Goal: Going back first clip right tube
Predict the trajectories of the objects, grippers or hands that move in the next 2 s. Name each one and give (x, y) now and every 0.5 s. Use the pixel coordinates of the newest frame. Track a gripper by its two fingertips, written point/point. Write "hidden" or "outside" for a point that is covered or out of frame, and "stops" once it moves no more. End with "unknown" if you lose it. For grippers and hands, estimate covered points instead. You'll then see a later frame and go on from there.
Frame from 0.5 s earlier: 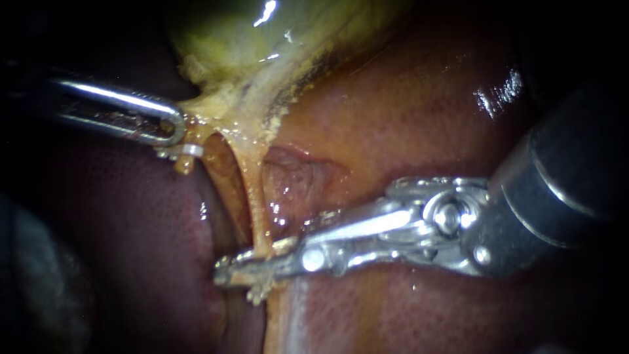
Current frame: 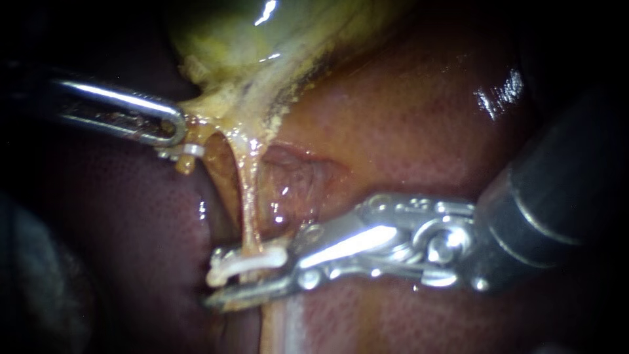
white surgical clip: (248, 264) (261, 250) (258, 249) (262, 250) (275, 257)
green gallbladder with tubes: (274, 61) (274, 61) (272, 60) (275, 62) (288, 70)
left gripper: (186, 125)/(184, 134) (184, 126)/(182, 135) (182, 124)/(180, 133) (188, 127)/(185, 136) (215, 139)/(211, 148)
right gripper: (213, 255)/(205, 301) (239, 219)/(232, 283) (307, 193)/(303, 263) (373, 171)/(374, 244) (385, 164)/(386, 239)

